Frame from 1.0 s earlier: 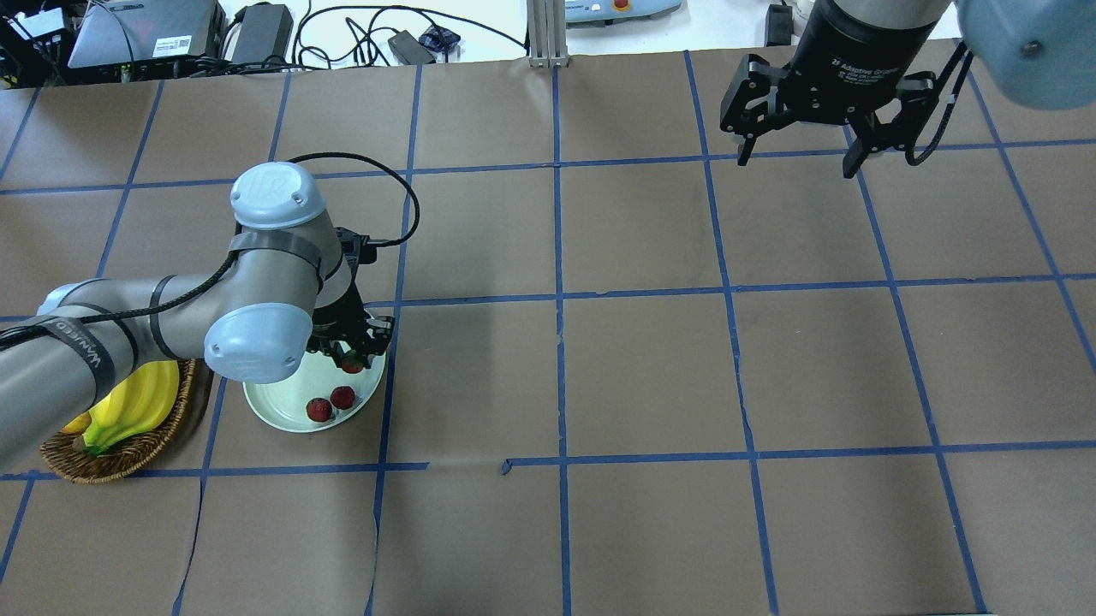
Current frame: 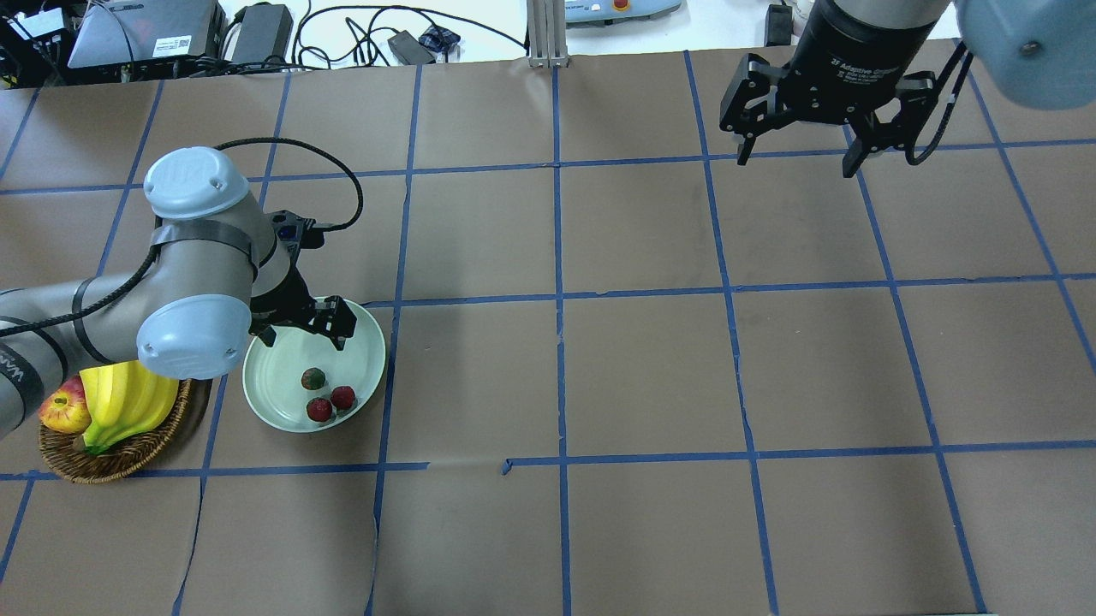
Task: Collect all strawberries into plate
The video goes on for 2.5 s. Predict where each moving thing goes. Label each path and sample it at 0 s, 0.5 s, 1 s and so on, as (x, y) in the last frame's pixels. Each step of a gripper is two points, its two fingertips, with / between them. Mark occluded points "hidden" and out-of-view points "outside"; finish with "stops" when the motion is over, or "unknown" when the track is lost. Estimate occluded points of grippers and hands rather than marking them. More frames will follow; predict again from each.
robot's left gripper: (277, 343)/(339, 345) (260, 264)/(332, 267) (258, 203)/(340, 204) (245, 180)/(331, 177) (228, 169)/(317, 168) (226, 176)/(317, 173)
robot's right gripper: (747, 156)/(842, 170) (747, 156)/(842, 170) (747, 157)/(842, 171) (747, 152)/(841, 167) (749, 128)/(843, 143) (749, 130)/(843, 144)

